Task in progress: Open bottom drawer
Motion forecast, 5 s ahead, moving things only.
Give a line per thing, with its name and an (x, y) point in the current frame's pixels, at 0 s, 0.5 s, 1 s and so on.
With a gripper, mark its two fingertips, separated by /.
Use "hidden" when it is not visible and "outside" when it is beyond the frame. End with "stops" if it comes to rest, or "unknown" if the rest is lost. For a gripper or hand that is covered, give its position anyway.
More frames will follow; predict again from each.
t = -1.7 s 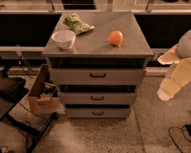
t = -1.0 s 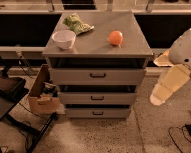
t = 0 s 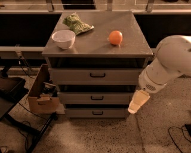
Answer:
white robot gripper with yellow fingers: (131, 112)/(138, 86) (129, 111)/(136, 88) (124, 115)/(131, 95) (120, 123)/(125, 103) (115, 131)/(118, 111) (115, 132)/(118, 113) (115, 132)/(118, 114) (111, 135)/(114, 118) (109, 134)/(112, 118) (107, 132)/(110, 115) (106, 129)/(108, 113)

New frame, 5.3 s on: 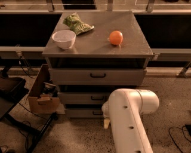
gray bottom drawer with black handle: (98, 110) (98, 110) (98, 111) (97, 113) (97, 115) stops
white robot gripper with yellow fingers: (106, 128)/(108, 112) (106, 124)/(108, 109) (106, 124)/(108, 110) (107, 126)/(109, 112) (108, 127)/(109, 115) (108, 128)/(110, 115) (109, 129)/(110, 116) (113, 132)/(113, 126) (114, 137)/(114, 133) (112, 137)/(114, 128) (110, 137)/(113, 122)

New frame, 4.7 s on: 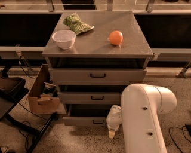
gray bottom drawer with black handle: (97, 115) (97, 115) (97, 115) (97, 115) (97, 116) (97, 117) (97, 119) (97, 121) stops
white robot gripper with yellow fingers: (111, 137)/(113, 125) (109, 137)/(112, 121) (108, 135)/(111, 118) (108, 134)/(110, 117) (109, 133)/(110, 119) (111, 131)/(111, 121) (112, 130)/(112, 125) (113, 134)/(113, 129) (114, 135)/(114, 130) stops

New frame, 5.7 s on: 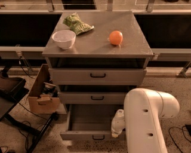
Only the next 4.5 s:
white robot gripper with yellow fingers: (115, 137)/(115, 131) (115, 144)/(116, 134) (115, 152)/(117, 136) (118, 150)/(119, 139) (120, 145)/(120, 140) (120, 145)/(120, 140) (120, 145)/(120, 140) (120, 145)/(120, 140) (119, 149)/(120, 139) (118, 152)/(120, 137)

